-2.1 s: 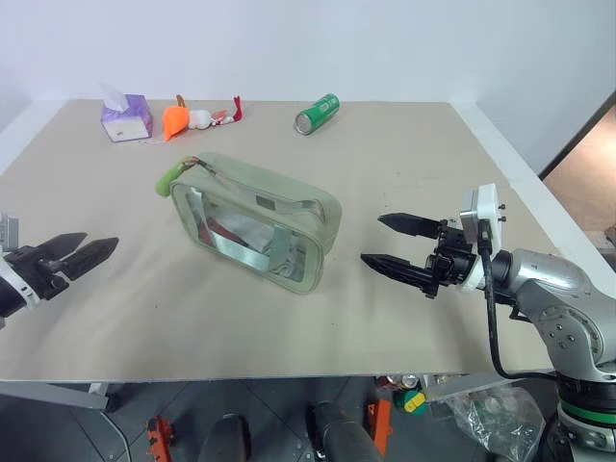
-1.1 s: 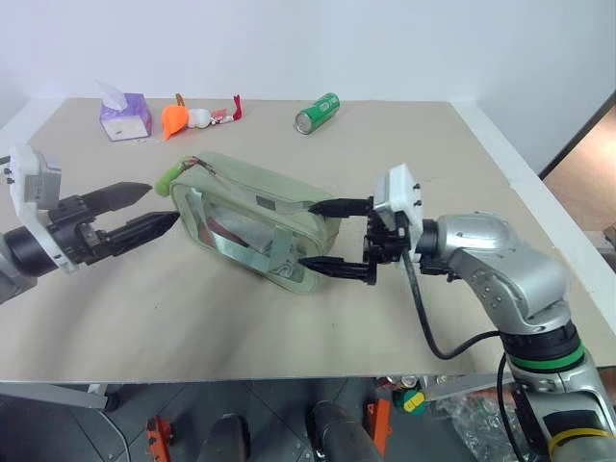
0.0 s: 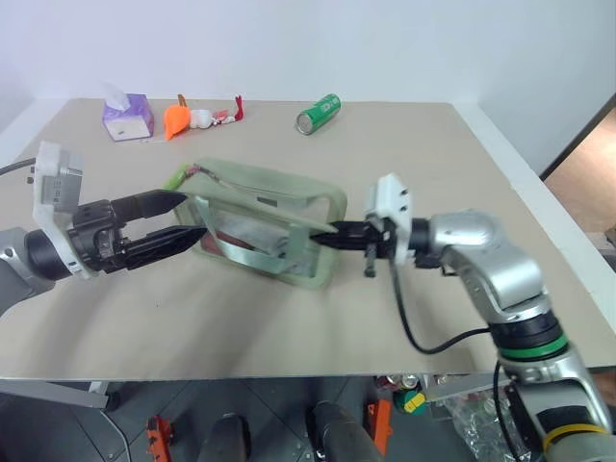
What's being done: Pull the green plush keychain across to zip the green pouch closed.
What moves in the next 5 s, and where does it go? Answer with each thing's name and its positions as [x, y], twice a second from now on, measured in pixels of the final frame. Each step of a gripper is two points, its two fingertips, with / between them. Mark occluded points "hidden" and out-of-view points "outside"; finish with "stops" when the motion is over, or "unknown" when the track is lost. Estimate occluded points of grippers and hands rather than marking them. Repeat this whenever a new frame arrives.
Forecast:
green zip pouch with clear window: [264, 222] [291, 228] [293, 225] [293, 228] [293, 230] [292, 232] stops
green plush ring keychain: [174, 184] [198, 203] [200, 200] [199, 207] [201, 209] [200, 212] [198, 213] [197, 214] [194, 213] [195, 202] [246, 174]
left gripper: [188, 196]/[207, 229] [175, 192]/[197, 218] [174, 192]/[196, 219] [182, 195]/[203, 223] [199, 208]/[218, 239] [179, 211]/[203, 229] [170, 213]/[195, 225] [184, 220]/[205, 234] [188, 216]/[202, 224] [192, 207]/[194, 210] [239, 179]/[244, 187]
right gripper: [314, 230]/[309, 238] [356, 229]/[347, 244] [360, 190]/[362, 229] [383, 189]/[381, 240] [373, 219]/[371, 253] [364, 232]/[360, 245] [364, 233]/[359, 241] stops

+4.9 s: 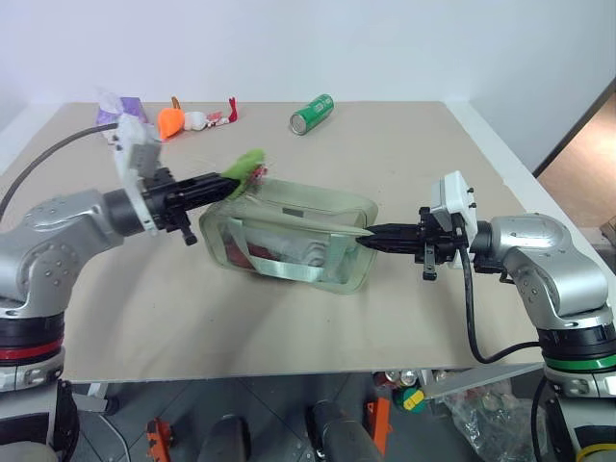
green plush ring keychain: [243, 172] [261, 183] [258, 184] [256, 186] [254, 188] [254, 191] [253, 198] [253, 201] [253, 202] [251, 203] [243, 200]
left gripper: [238, 179]/[241, 183] [245, 178]/[260, 203] [174, 190]/[195, 211] [185, 210]/[200, 223] [200, 218]/[207, 225] [210, 224]/[213, 227] [213, 231]/[216, 234] stops
right gripper: [360, 231]/[355, 240] [360, 231]/[355, 240] [357, 230]/[352, 239] [357, 230]/[353, 239] [358, 231]/[354, 239] [358, 214]/[351, 232] [358, 155]/[344, 192] [318, 149]/[309, 196] [282, 164]/[282, 210] [244, 173]/[252, 222] [242, 202]/[247, 216]

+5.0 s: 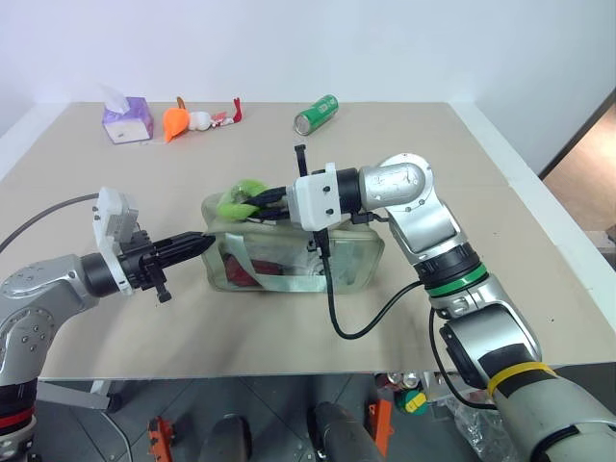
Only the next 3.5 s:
green plush ring keychain: [243, 200] [261, 193] [384, 178] [398, 227] [398, 223] [411, 221] [398, 252] [399, 260]
right gripper: [242, 202]/[247, 216] [261, 196]/[263, 204] [381, 183]/[383, 192] [386, 235]/[389, 242] [386, 230]/[389, 237] [408, 220]/[408, 228] [391, 233]/[388, 254] [398, 212]/[388, 253]

